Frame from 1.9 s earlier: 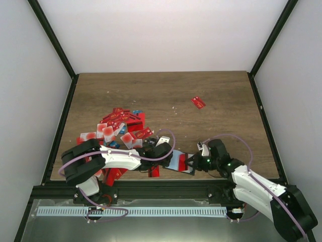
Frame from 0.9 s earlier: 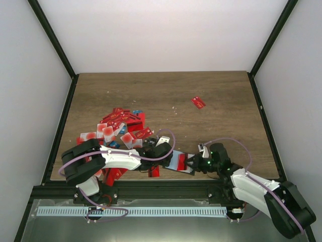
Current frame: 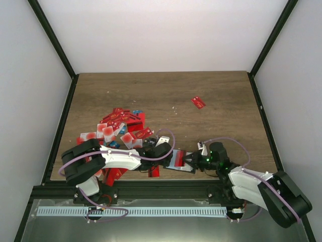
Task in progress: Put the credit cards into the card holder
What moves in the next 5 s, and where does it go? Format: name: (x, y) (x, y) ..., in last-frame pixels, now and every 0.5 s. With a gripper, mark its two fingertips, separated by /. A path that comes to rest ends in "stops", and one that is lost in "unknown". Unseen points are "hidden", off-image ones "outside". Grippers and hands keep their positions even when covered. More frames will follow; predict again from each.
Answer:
red card with black stripe: (180, 158) (177, 160) (176, 159) (175, 160) (175, 161) (175, 161) (173, 160) stops
robot's right gripper: (182, 159)/(182, 159) (180, 161)/(180, 161) (178, 160)/(178, 160) (177, 161)/(177, 161) (176, 160)/(182, 164) (175, 161)/(181, 164) (169, 160)/(177, 163) (178, 162)/(189, 163) (183, 162)/(188, 162) (180, 160)/(184, 160) (176, 159)/(180, 159)

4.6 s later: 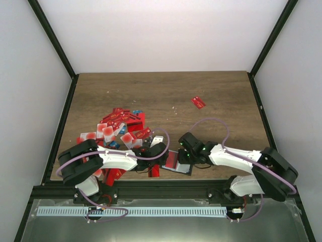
robot's left gripper: (163, 155)/(163, 155) (162, 155)/(162, 156) (157, 153)/(163, 154) (163, 162)/(169, 163) (163, 159)/(169, 161) (162, 157)/(168, 158) (161, 154)/(169, 156) (164, 155)/(172, 157) (161, 153)/(170, 156) (163, 154)/(172, 156) (165, 154)/(173, 156)
robot's right gripper: (178, 159)/(182, 159) (176, 159)/(180, 159) (175, 157)/(179, 158) (174, 161)/(177, 161) (175, 162)/(175, 162) stops

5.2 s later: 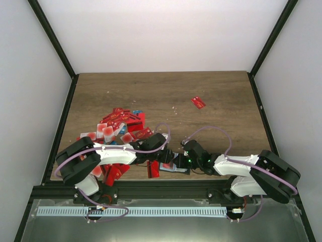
black card holder with blue sleeves: (175, 163) (175, 163) (179, 163) (180, 163) stops
robot's left gripper: (166, 154)/(174, 157) (167, 154)/(175, 156) (169, 154)/(177, 157) (167, 152)/(175, 155) (165, 151)/(173, 154) (166, 152)/(174, 154) (167, 155)/(175, 157) (168, 155)/(176, 158) (169, 155)/(177, 158) (173, 155)/(181, 158) (177, 154)/(184, 158)
robot's right gripper: (174, 162)/(174, 162) (175, 161)/(175, 161) (180, 161)/(181, 161) (181, 162)/(181, 162) (180, 158)/(180, 158) (180, 161)/(180, 161) (179, 160)/(179, 160) (179, 160)/(179, 160) (179, 160)/(179, 160) (181, 161)/(181, 161) (184, 161)/(184, 161)

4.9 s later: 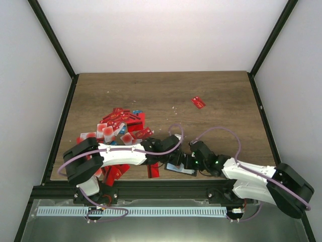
robot's left gripper: (176, 155)/(184, 158) (179, 155)/(186, 158) (183, 155)/(189, 158) (185, 156)/(189, 158) (185, 155)/(189, 156) (186, 155)/(189, 156) (186, 154)/(189, 155) (187, 154)/(189, 154) (187, 153)/(189, 154) (185, 154)/(190, 155) (181, 151)/(187, 152)
robot's right gripper: (183, 161)/(183, 161) (186, 160)/(186, 160) (189, 159)/(190, 160) (190, 157)/(193, 158) (187, 162)/(190, 163) (185, 163)/(188, 164) (184, 164)/(187, 165) (183, 164)/(186, 165) (183, 164)/(186, 165) (185, 163)/(189, 165) (186, 163)/(190, 164)

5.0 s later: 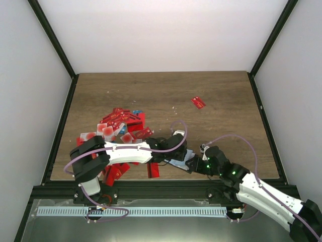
robot's left gripper: (180, 151)/(186, 152) (166, 151)/(178, 156) (163, 150)/(173, 155) (162, 150)/(173, 154) (163, 152)/(172, 155) (164, 152)/(173, 155) (157, 157)/(167, 159) (152, 154)/(162, 156) (122, 142)/(134, 139) (125, 151)/(137, 149) (107, 156)/(118, 149)
robot's right gripper: (186, 163)/(190, 164) (189, 164)/(193, 166) (188, 158)/(192, 159) (187, 158)/(192, 159) (186, 158)/(190, 159) (179, 155)/(183, 156) (166, 143)/(170, 144) (160, 137)/(165, 137) (155, 140)/(159, 139) (143, 155)/(147, 154) (130, 167)/(134, 165)

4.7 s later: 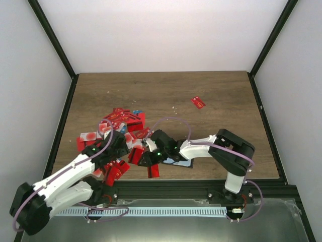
red card with black stripe: (110, 176) (110, 176) (110, 176) (108, 177) (107, 177) (107, 177) (117, 165) (146, 148) (165, 143) (166, 147) (168, 151)
robot's left gripper: (116, 151)/(127, 147) (102, 158)/(113, 149) (100, 154)/(112, 145) (101, 151)/(113, 144) (103, 151)/(115, 144) (103, 151)/(115, 144) (107, 144)/(119, 139) (134, 132)/(145, 132) (157, 142)/(161, 149) (165, 151)/(165, 158) (169, 156)/(169, 156)
robot's right gripper: (138, 165)/(142, 164) (119, 168)/(123, 167) (113, 171)/(118, 169) (110, 173)/(115, 171) (107, 173)/(111, 171) (109, 176)/(110, 175) (116, 168)/(116, 168) (161, 137)/(161, 137) (176, 146)/(176, 146) (175, 154)/(175, 154) (174, 154)/(175, 153)

